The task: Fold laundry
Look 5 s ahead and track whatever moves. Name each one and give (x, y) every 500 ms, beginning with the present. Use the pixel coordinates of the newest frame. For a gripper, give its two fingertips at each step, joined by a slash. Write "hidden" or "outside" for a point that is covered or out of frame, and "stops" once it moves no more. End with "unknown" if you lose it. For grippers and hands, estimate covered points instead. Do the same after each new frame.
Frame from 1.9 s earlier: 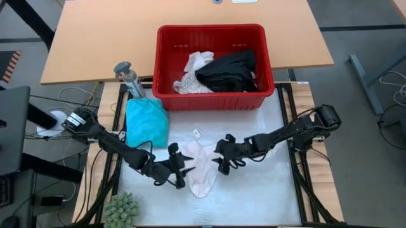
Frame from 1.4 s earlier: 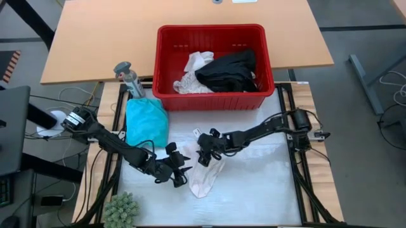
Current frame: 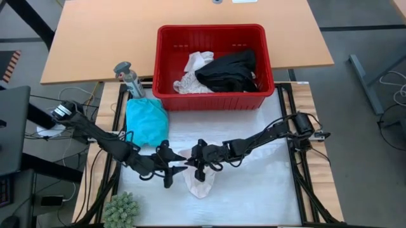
pale pink underwear: (199, 170) (199, 174) (199, 174) (200, 175) (200, 175) (204, 167) (209, 157) (209, 157) (209, 157) (209, 157) (205, 158)
robot's left gripper: (187, 159)/(188, 167) (184, 154)/(186, 161) (186, 155)/(188, 163) (192, 166)/(193, 174) (192, 165)/(193, 172) (193, 163)/(195, 171) (198, 158)/(197, 165) (202, 157)/(199, 164) (200, 156)/(198, 163) (199, 157)/(198, 160) (190, 156)/(190, 156)
robot's right gripper: (185, 162)/(185, 161) (190, 184)/(188, 178) (195, 174)/(195, 164) (202, 154)/(205, 146) (206, 151)/(208, 146) (216, 141)/(217, 140) (223, 135)/(224, 134) stops

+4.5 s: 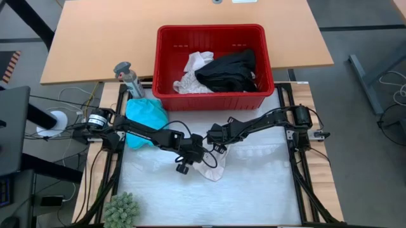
pale pink underwear: (209, 157) (205, 158) (202, 159) (199, 159) stops
robot's left gripper: (199, 157)/(198, 160) (190, 156)/(190, 156) (173, 154)/(173, 154) (172, 146)/(172, 146) (184, 151)/(184, 151) (189, 165)/(189, 165) (184, 162)/(184, 162) (184, 163)/(184, 163) (169, 170)/(169, 170) (166, 163)/(162, 169) (168, 157)/(163, 164)

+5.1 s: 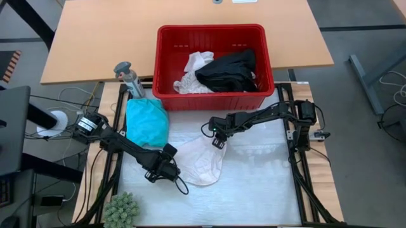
pale pink underwear: (199, 161) (200, 161) (206, 160) (211, 158) stops
robot's left gripper: (168, 158)/(164, 163) (171, 157)/(171, 157) (183, 157)/(183, 157) (199, 149)/(199, 149) (195, 144)/(195, 144) (202, 147)/(202, 147) (203, 145)/(203, 146) (210, 145)/(209, 152) (195, 141)/(196, 148) (210, 155)/(210, 161) (207, 152)/(208, 157)
robot's right gripper: (218, 136)/(221, 132) (220, 137)/(222, 133) (228, 133)/(230, 128) (231, 135)/(233, 130) (220, 142)/(221, 138) (221, 144)/(222, 140) (223, 149)/(224, 145) (224, 152)/(225, 147) stops

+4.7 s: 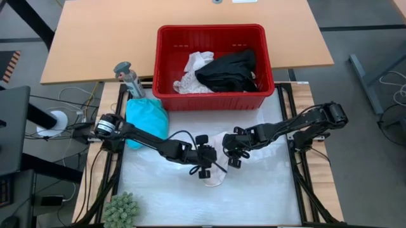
robot's left gripper: (215, 153)/(216, 159) (199, 151)/(200, 155) (197, 158)/(198, 162) (197, 159)/(198, 163) (197, 159)/(198, 163) (203, 157)/(204, 161) (205, 162)/(205, 166) (206, 162)/(207, 166) (205, 161)/(205, 162) (209, 164)/(209, 164) (203, 162)/(203, 162)
robot's right gripper: (226, 153)/(227, 149) (219, 161)/(218, 156) (212, 162)/(210, 155) (212, 159)/(211, 155) (212, 157)/(211, 157) (217, 162)/(216, 159) (220, 162)/(219, 159) (220, 160)/(219, 157) (222, 160)/(221, 157) (221, 158)/(220, 155) (210, 159)/(210, 156)

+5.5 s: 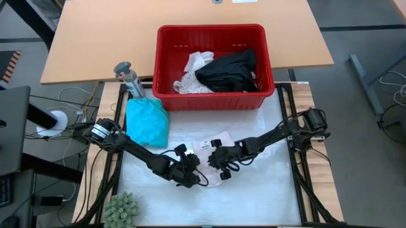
robot's left gripper: (199, 159)/(199, 159) (200, 161)/(200, 161) (201, 162)/(201, 162) (204, 167)/(204, 167) (204, 167)/(204, 167) (206, 170)/(206, 170) (206, 172)/(206, 172) (212, 164)/(212, 164) (215, 157)/(215, 157) (210, 152)/(210, 152) (209, 151)/(209, 151)
robot's right gripper: (208, 165)/(208, 162) (210, 167)/(210, 164) (212, 167)/(211, 164) (212, 167)/(212, 164) (212, 167)/(212, 164) (213, 166)/(212, 163) (217, 157)/(216, 154) (226, 144)/(227, 141) (227, 137)/(231, 130) (226, 139)/(230, 133) (227, 137)/(228, 136)

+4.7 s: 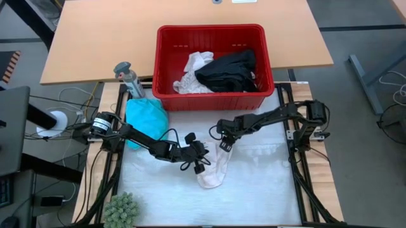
robot's left gripper: (209, 151)/(209, 151) (209, 151)/(209, 151) (210, 155)/(210, 155) (209, 150)/(209, 150) (207, 149)/(207, 151) (209, 140)/(205, 148) (210, 139)/(207, 146) (213, 139)/(209, 145) (211, 140)/(207, 146) (210, 142)/(208, 145) (208, 143)/(208, 143)
robot's right gripper: (226, 141)/(230, 135) (227, 136)/(227, 135) (220, 138)/(221, 137) stops

